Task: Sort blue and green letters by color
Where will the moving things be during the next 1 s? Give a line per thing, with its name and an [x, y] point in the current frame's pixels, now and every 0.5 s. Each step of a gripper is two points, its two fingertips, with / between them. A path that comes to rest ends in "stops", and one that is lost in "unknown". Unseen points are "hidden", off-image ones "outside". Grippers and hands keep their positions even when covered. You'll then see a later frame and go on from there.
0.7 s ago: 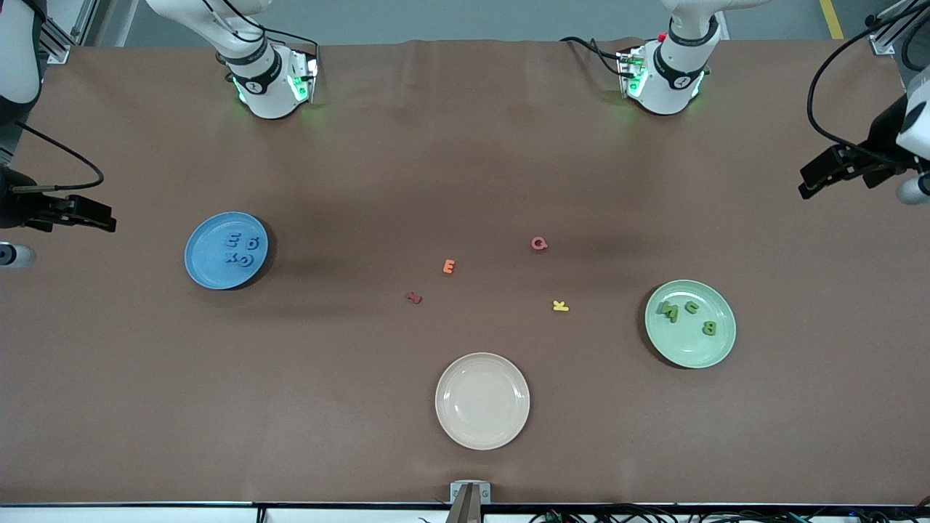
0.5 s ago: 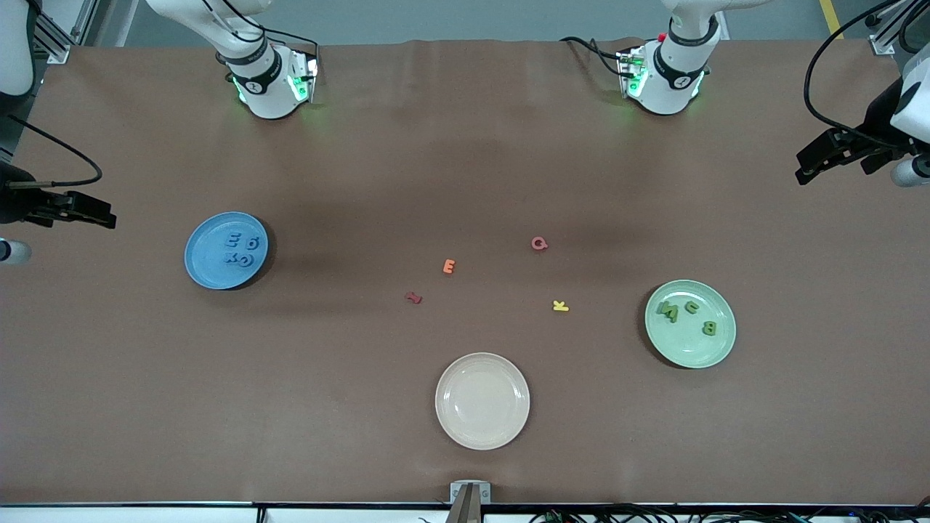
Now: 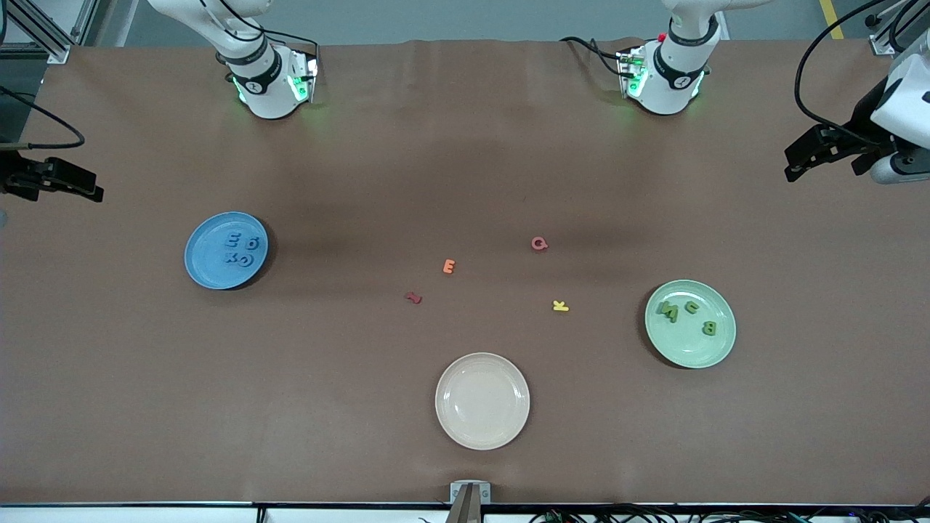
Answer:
robot's left gripper: [787, 180]/[849, 173] [796, 168]/[860, 163] [800, 165]/[865, 161]
robot's right gripper: [42, 196]/[101, 197] [30, 168]/[91, 169] [38, 147]/[98, 147]

